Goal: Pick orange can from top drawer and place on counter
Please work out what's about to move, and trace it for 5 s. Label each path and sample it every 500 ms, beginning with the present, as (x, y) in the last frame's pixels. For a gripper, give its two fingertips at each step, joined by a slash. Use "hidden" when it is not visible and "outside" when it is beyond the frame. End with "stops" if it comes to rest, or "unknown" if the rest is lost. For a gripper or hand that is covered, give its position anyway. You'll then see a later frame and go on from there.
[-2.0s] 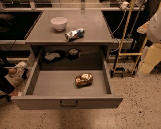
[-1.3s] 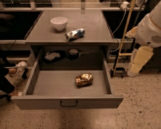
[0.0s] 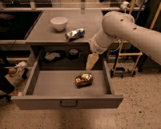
robot gripper with yellow fingers: (88, 69)/(89, 41) (89, 71)/(89, 44) (89, 76)/(90, 50) (89, 81)/(89, 55) (89, 85)/(89, 59) (88, 86)/(86, 61) (86, 87)/(84, 62) (86, 88)/(83, 63) (86, 89)/(83, 67) (86, 88)/(84, 70) (86, 88)/(84, 72)

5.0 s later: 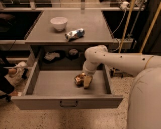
crumpled orange can: (83, 79) (83, 76) (83, 73) (76, 59) (73, 49) (75, 41) (86, 35) (96, 26) (97, 24) (94, 27) (93, 26)
robot gripper with yellow fingers: (86, 88)/(84, 72) (85, 83)/(84, 71) (85, 79)/(84, 68) (78, 66)/(78, 55) (75, 56)/(75, 45) (76, 49)/(77, 37) (86, 43)/(88, 31) (95, 34)/(97, 22) (95, 31)/(98, 20) (92, 33)/(95, 23) (92, 32)/(95, 22)

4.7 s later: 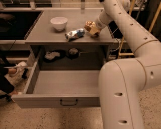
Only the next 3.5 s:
crumpled orange can: (93, 28) (93, 25) (93, 22) (96, 25) (98, 27) (99, 28) (99, 28) (98, 29)
robot gripper with yellow fingers: (92, 34)/(94, 24) (92, 31)/(95, 22) (92, 29)/(95, 19) (91, 29)/(96, 18) (91, 30)/(98, 16) (91, 26)/(99, 12) (91, 11)/(99, 0) outside

